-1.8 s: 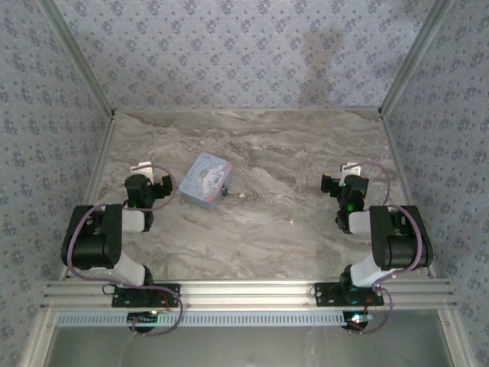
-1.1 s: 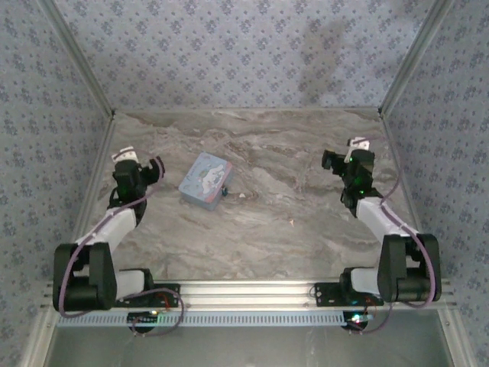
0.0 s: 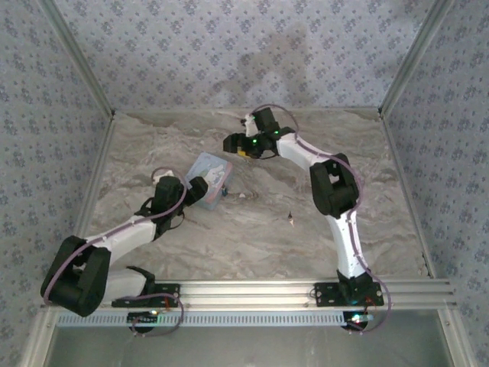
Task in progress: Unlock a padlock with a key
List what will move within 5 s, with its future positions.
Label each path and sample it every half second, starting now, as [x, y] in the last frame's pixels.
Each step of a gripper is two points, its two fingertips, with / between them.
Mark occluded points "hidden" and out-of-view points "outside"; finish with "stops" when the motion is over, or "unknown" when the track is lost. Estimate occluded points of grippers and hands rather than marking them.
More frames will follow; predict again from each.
light blue tin box: [207, 180] [213, 180] [234, 186] [243, 183] stops
small blue padlock: [225, 191] [226, 193] [236, 206] [244, 203] stops
robot's left gripper: [183, 194]/[201, 180] [186, 188]/[204, 175] [209, 182]/[226, 172] [214, 177]/[232, 167] [201, 183]/[221, 175] [219, 213]/[240, 209] [221, 216]/[242, 212] [221, 216]/[242, 212] [221, 217]/[241, 213] [218, 204]/[238, 200] [233, 173]/[246, 172]
robot's right gripper: [223, 146]/[237, 150] [220, 161]/[230, 163] [247, 180]/[258, 182] [261, 176]/[276, 179] [290, 193]/[302, 193] [287, 213]/[297, 211] [287, 219]/[295, 217] [287, 219]/[291, 218] [290, 216]/[290, 216] [287, 188]/[288, 188] [275, 172]/[276, 172]

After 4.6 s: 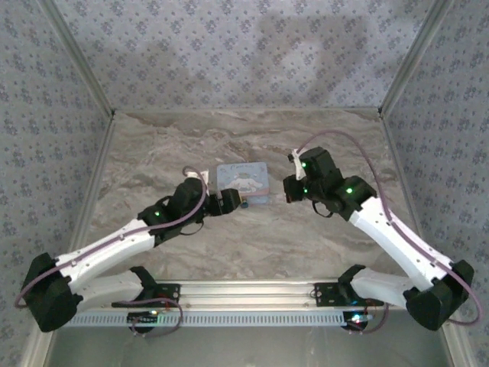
small silver keys on a ring: hidden hidden [264, 171] [264, 167] [264, 165] [263, 168] [262, 171] [261, 172] [256, 174] [251, 176] [258, 171]
robot's left gripper: [217, 198]/[237, 193] [238, 170]/[250, 169] [253, 164]/[257, 163] [261, 169]/[261, 159] [263, 167]/[261, 158] [263, 167]/[261, 160] [262, 166]/[261, 162] [260, 164]/[259, 163] [256, 168]/[256, 167] [245, 163]/[245, 163] [255, 161]/[255, 161]
robot's right gripper: [285, 181]/[286, 181] [273, 172]/[274, 172] [267, 170]/[268, 170] [264, 162]/[264, 162] [261, 163]/[261, 163] [262, 168]/[262, 168] [261, 171]/[261, 171] [260, 177]/[260, 177] [263, 184]/[270, 182] [283, 179]/[295, 179] [278, 160]/[283, 159]

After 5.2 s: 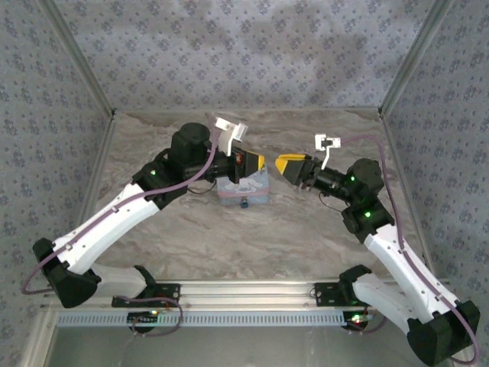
robot's right gripper: [277, 159]/[280, 156] [269, 168]/[270, 163] [269, 165]/[269, 165] [270, 165]/[270, 165] [271, 165]/[271, 165] [272, 164]/[272, 163] [274, 167]/[276, 161] [271, 166]/[272, 163] [271, 164]/[272, 164] [271, 167]/[271, 166] [270, 169]/[270, 169]

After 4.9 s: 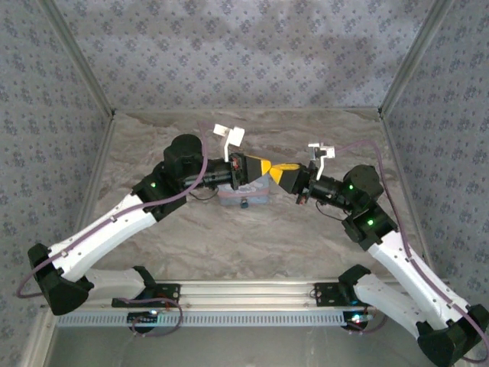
light blue tin box: [243, 183] [243, 183] [243, 183] [243, 183] [242, 181] [243, 178] [244, 176] [246, 175] [247, 174] stops
small blue padlock: [244, 203] [244, 203] [244, 203] [244, 203] [241, 201] hidden hidden hidden [249, 194] stops
robot's left gripper: [269, 162]/[269, 162] [250, 153]/[256, 154] [226, 188]/[246, 187] [221, 203]/[243, 199] [221, 197]/[242, 192] [224, 189]/[244, 183] [225, 199]/[246, 202] [239, 194]/[257, 199] [247, 195]/[259, 198] [250, 196]/[260, 198] [254, 195]/[264, 197]
robot's right gripper: [271, 169]/[272, 169] [273, 170]/[274, 170] [280, 159]/[280, 159] [277, 157]/[277, 157] [267, 138]/[267, 138] [258, 145]/[259, 145] stops

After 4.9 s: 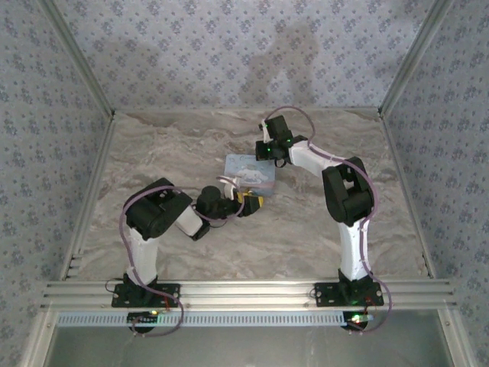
small blue padlock: [251, 194] [253, 196] [256, 198] [256, 198] [255, 197] [254, 196] [254, 195] [254, 193] [256, 190] [257, 187] [257, 186]
small silver keys on a ring: hidden hidden hidden hidden hidden hidden hidden hidden hidden [278, 198] [268, 198]
robot's left gripper: [253, 195]/[262, 197] [256, 197]/[265, 199] [259, 200]/[269, 202] [259, 200]/[268, 201] [259, 199]/[268, 200] [259, 199]/[264, 199] [259, 197]/[261, 197] [258, 197]/[259, 197] [260, 191]/[261, 191] [259, 188]/[260, 186] [260, 186]/[261, 184]
robot's right gripper: [258, 149]/[258, 149] [258, 150]/[258, 150] [261, 152]/[261, 152] [291, 162]/[291, 162] [285, 181]/[285, 181] [284, 180]/[284, 180] [283, 180]/[283, 180] [285, 182]/[285, 182] [285, 192]/[286, 192] [281, 198]/[281, 198] [274, 199]/[274, 199]

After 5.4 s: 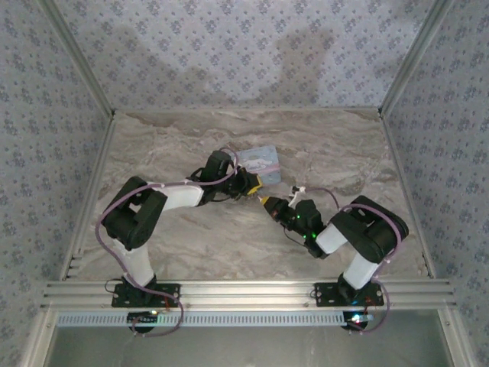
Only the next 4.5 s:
small silver keys on a ring: [260, 198] [262, 197] [264, 196] [262, 193] [261, 191] stops
robot's right gripper: [263, 198]/[263, 199] [265, 198]/[265, 198] [268, 196]/[268, 196] [266, 191]/[267, 191] stops

